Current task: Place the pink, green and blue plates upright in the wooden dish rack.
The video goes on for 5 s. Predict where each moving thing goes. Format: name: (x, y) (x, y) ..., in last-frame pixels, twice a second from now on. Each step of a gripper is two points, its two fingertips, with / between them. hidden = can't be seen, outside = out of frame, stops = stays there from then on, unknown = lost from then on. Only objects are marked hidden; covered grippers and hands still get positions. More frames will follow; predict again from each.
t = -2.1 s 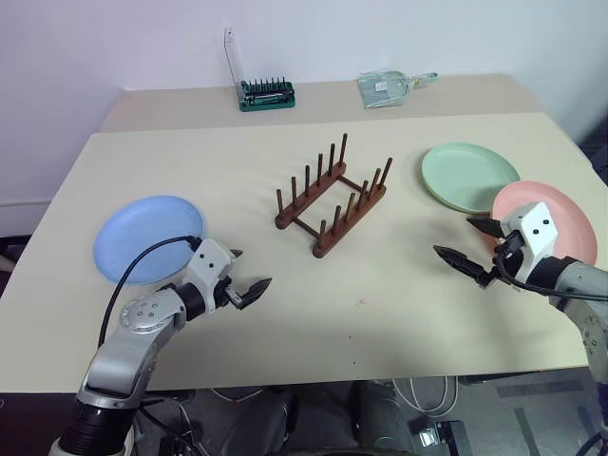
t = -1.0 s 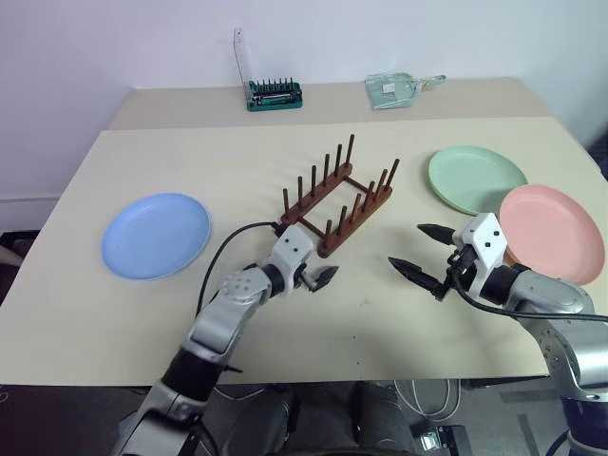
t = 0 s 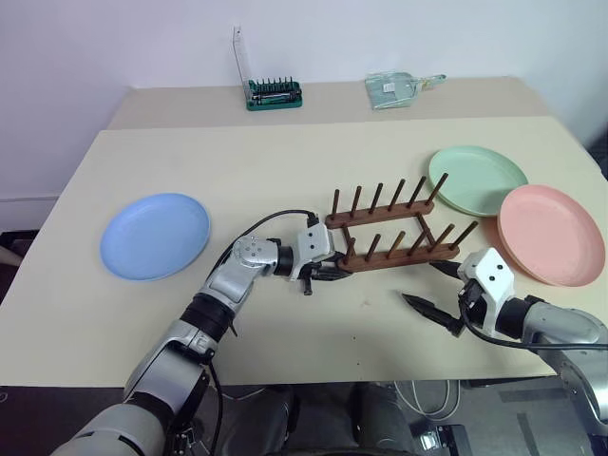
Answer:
wooden dish rack: (395, 229) (389, 228) (386, 222) (385, 207) stops
pink plate: (551, 235) (543, 231) (539, 230) (539, 230) (540, 230) (543, 208) (537, 117) (507, 120) (477, 123) (460, 150) (454, 169)
left gripper: (346, 256)/(352, 274) (325, 273)/(328, 280) (346, 269)/(349, 275) (335, 248)/(339, 253) (340, 263)/(343, 269) (347, 264)/(349, 269) (346, 266)/(348, 271) (345, 265)/(347, 270) stops
right gripper: (428, 262)/(401, 294) (443, 280)/(440, 284) (430, 252)/(428, 256) (445, 234)/(435, 242) (518, 223)/(486, 245) (515, 223)/(508, 229) (524, 140)/(516, 142) (505, 134)/(498, 137) (486, 129)/(480, 132) (496, 135)/(485, 138) (563, 127)/(530, 137)

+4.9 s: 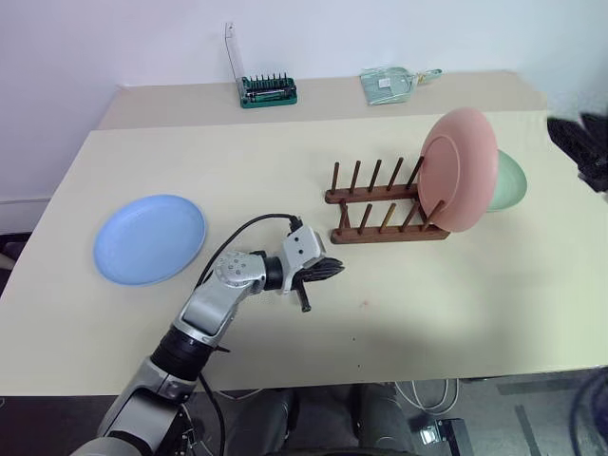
pink plate: (458, 170) (439, 164) (442, 165) (441, 165) (446, 168) (453, 168) (460, 167) (468, 170) stops
green plate: (477, 178) (459, 172) (473, 126) (488, 69) (462, 27) (435, 85) (409, 142) (401, 165) (398, 170) stops
blue plate: (149, 239) (138, 247) (138, 247) (138, 247) (143, 243) (143, 243) (143, 243) (143, 243) (142, 242) (154, 231) (209, 188)
left gripper: (342, 262)/(345, 268) (344, 260)/(347, 266) (337, 257)/(339, 262) (328, 253)/(331, 259) (321, 253)/(324, 258) (324, 253)/(327, 259) (327, 254)/(330, 259) (320, 233)/(326, 244) (211, 217)/(224, 221) (120, 253)/(121, 245) (159, 194)/(158, 187)
right gripper: (580, 114)/(547, 119) (493, 178)/(464, 210) (487, 144)/(469, 165) (497, 89)/(484, 100) (485, 38)/(476, 42) (451, 99)/(444, 103) (418, 161)/(411, 164) (454, 116)/(432, 140) (402, 134)/(387, 170) (335, 196)/(329, 238) (329, 181)/(318, 235)

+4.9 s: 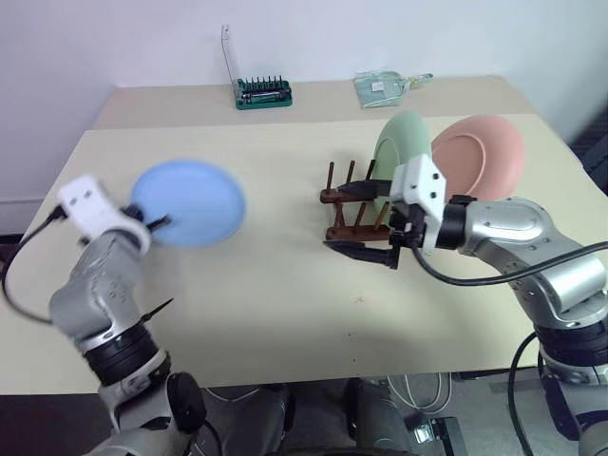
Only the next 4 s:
wooden dish rack: (384, 204) (369, 201) (362, 200) (360, 199) (360, 199) (360, 199) (363, 200) (363, 200) (368, 202)
pink plate: (475, 173) (453, 165) (444, 163) (441, 162) (440, 162) (439, 162) (444, 164) (441, 164) (431, 164)
green plate: (403, 172) (384, 168) (376, 167) (373, 167) (373, 167) (372, 167) (377, 167) (374, 167) (381, 168)
blue plate: (187, 202) (298, 129) (296, 120) (312, 96) (323, 115) (326, 163) (330, 171) (328, 172) (334, 173)
left gripper: (140, 216)/(138, 208) (235, 105)/(241, 104) (91, 72)/(107, 58) (150, 154)/(168, 152) (235, 219)/(251, 228) (239, 220)/(256, 231) (249, 223)/(264, 234) (280, 240)/(293, 254) (263, 236)/(275, 249)
right gripper: (336, 187)/(323, 242) (300, 159)/(299, 208) (297, 165)/(299, 186) (312, 127)/(309, 132) (320, 122)/(314, 124) (321, 149)/(313, 151) (395, 75)/(369, 109) (487, 170)/(485, 175) (501, 203)/(497, 207)

